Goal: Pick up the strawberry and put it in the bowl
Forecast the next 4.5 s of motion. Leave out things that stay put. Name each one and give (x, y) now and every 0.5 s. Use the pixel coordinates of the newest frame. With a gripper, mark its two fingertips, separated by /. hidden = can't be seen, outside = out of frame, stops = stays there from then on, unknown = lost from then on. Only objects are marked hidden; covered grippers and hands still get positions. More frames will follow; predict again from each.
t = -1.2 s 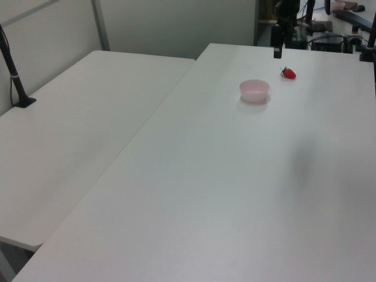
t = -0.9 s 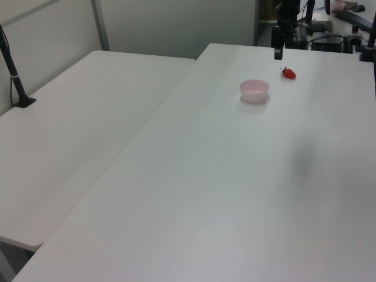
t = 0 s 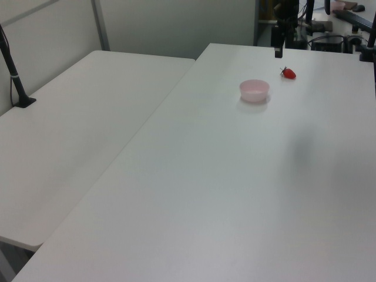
red strawberry: (288, 73) (288, 73) (288, 73) (288, 73) (289, 73) (286, 71) (279, 66) (257, 75) (256, 91) (257, 91)
gripper: (289, 45)/(278, 58) (294, 39)/(280, 48) (297, 50)/(282, 58) (299, 66)/(285, 74) (297, 72)/(285, 78) (291, 70)/(284, 73) (283, 63)/(277, 67) (259, 70)/(250, 74) (255, 59)/(242, 69) (276, 51)/(265, 63)

